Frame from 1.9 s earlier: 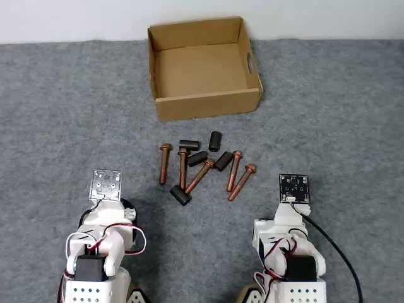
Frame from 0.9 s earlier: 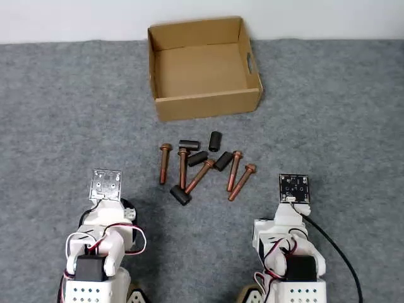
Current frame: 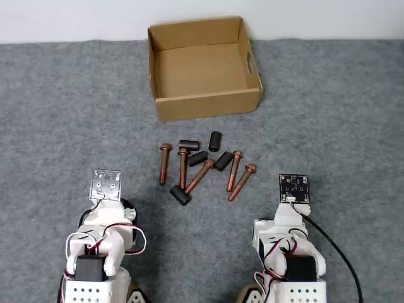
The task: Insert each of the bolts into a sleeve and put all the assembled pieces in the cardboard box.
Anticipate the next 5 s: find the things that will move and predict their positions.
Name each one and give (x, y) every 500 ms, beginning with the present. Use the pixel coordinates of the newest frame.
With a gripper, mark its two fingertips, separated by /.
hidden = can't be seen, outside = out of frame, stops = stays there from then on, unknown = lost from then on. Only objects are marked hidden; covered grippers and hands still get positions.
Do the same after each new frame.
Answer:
right gripper: (270, 220)/(276, 220) (260, 221)/(265, 220) (252, 192)/(258, 191) (231, 177)/(236, 174) (194, 186)/(200, 180) (175, 195)/(184, 186) (175, 200)/(186, 188) (175, 205)/(186, 194) (175, 211)/(185, 200) (189, 211)/(198, 201) (206, 209)/(215, 200)

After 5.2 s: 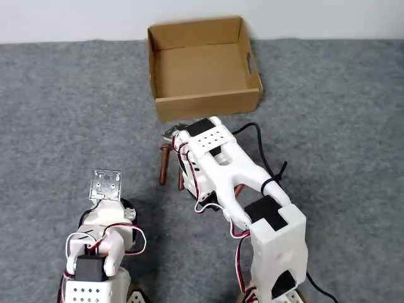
left gripper: (117, 201)/(122, 200) (117, 201)/(122, 200) (117, 201)/(122, 200) (117, 201)/(122, 200) (117, 201)/(122, 200) (123, 202)/(127, 203) (131, 192)/(136, 194) (139, 174)/(146, 176) (146, 156)/(156, 158) (154, 153)/(169, 155) (158, 157)/(168, 158)
right gripper: (213, 208)/(222, 200) (214, 204)/(224, 196) (229, 197)/(240, 191) (270, 195)/(283, 194) (309, 218)/(321, 222) (325, 224)/(337, 232) (330, 222)/(342, 230) stops

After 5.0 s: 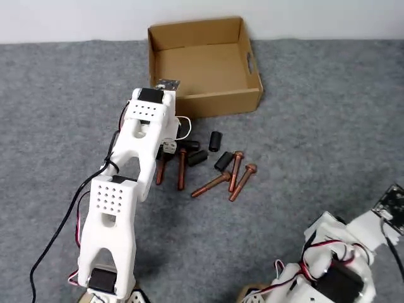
black sleeve: (338, 223) (326, 217) (273, 203) (227, 204) (192, 207) (195, 205) (196, 204) (196, 206) (199, 203) stops
copper bolt: (162, 164) (162, 165) (150, 155) (159, 157) (171, 164) (178, 171) (185, 175) (190, 172) (195, 166) (193, 192) (200, 198)
left gripper: (158, 157)/(168, 158) (160, 154)/(169, 157) (146, 153)/(158, 155) (151, 153)/(164, 154) (161, 155)/(174, 155) (169, 161)/(181, 162) (176, 165)/(188, 167) (182, 165)/(194, 167) (188, 160)/(199, 162) (185, 187)/(197, 191) (180, 192)/(202, 202)
right gripper: (329, 222)/(341, 230) (318, 215)/(331, 222) (264, 204)/(280, 206) (218, 208)/(235, 204) (184, 213)/(200, 203) (187, 210)/(202, 201) (190, 209)/(204, 199) (190, 211)/(205, 200) (193, 208)/(206, 196) (191, 209)/(205, 198) (194, 209)/(209, 197)

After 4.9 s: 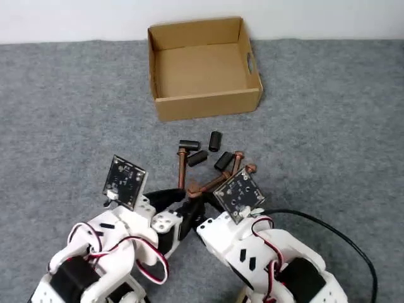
black sleeve: (198, 205) (210, 199) hidden hidden hidden hidden hidden hidden hidden hidden hidden
copper bolt: (197, 199) (210, 194) (245, 153) (225, 87) (224, 67) hidden hidden hidden hidden hidden hidden
left gripper: (184, 193)/(200, 199) (163, 189)/(210, 212) (110, 175)/(116, 176) (119, 187)/(125, 188) (122, 191)/(128, 191) (122, 191)/(128, 191) (120, 190)/(126, 190) (117, 189)/(122, 189) stops
right gripper: (191, 210)/(206, 198) (205, 204)/(220, 191) (235, 150)/(251, 151) (215, 86)/(231, 85) (214, 70)/(229, 69) (212, 84)/(228, 83) (209, 107)/(226, 105) (206, 131)/(224, 127) (207, 146)/(222, 142) (209, 146)/(222, 143) (215, 143)/(228, 141)

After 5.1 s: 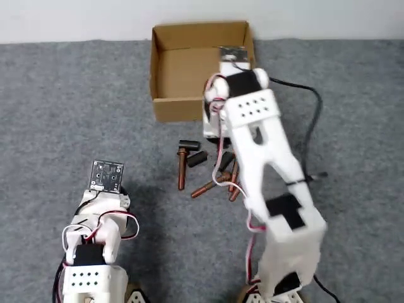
copper bolt: (211, 184) (211, 184) (211, 184) (211, 184) (211, 184) (211, 184) (211, 184) hidden hidden (180, 203) (181, 195)
black sleeve: hidden hidden hidden (312, 201) (317, 208) (318, 209) (318, 209) (318, 209) (318, 209) (283, 203) (245, 205)
left gripper: (115, 188)/(121, 189) (115, 188)/(121, 189) (128, 193)/(133, 194) (143, 197)/(148, 199) (184, 175)/(191, 179) (208, 173)/(217, 182) (215, 174)/(222, 184) (219, 172)/(226, 181) (224, 169)/(230, 176) (186, 188)/(194, 194) (177, 190)/(189, 194)
right gripper: (216, 142)/(230, 141) (271, 187)/(285, 189) (301, 198)/(314, 204) (303, 201)/(318, 210) (307, 207)/(322, 215) (307, 208)/(323, 217) (307, 208)/(323, 217) (307, 208)/(323, 217) (307, 208)/(323, 217) (273, 205)/(290, 209) (236, 210)/(253, 207)

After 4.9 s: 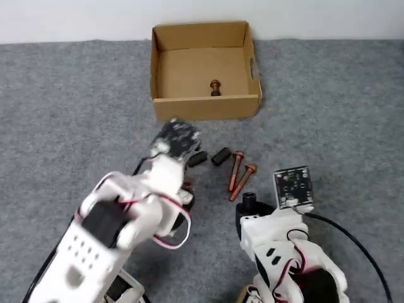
copper bolt: (181, 194) (179, 196) (179, 183) (179, 181) (183, 182) (189, 191) (200, 199) (229, 183) (262, 162) (261, 97) (241, 67)
black sleeve: (249, 203) (225, 214) (209, 208) (206, 202) (206, 202) (206, 203) (203, 205) (229, 188) (262, 166) (261, 99) hidden
left gripper: (179, 191)/(190, 195) (171, 185)/(183, 188) (165, 175)/(180, 176) (166, 172)/(180, 174) (170, 173)/(184, 176) (177, 184)/(191, 187) (185, 189)/(206, 200) (160, 184)/(176, 191) (127, 176)/(134, 177) (120, 185)/(126, 185) (120, 185)/(126, 185)
right gripper: (241, 208)/(258, 205) (218, 221)/(234, 215) (203, 216)/(217, 206) (199, 210)/(214, 198) (198, 208)/(213, 196) (198, 210)/(212, 195) (198, 210)/(212, 191) (222, 188)/(238, 177) (252, 160)/(271, 162) (249, 94)/(270, 98) (232, 66)/(249, 68)

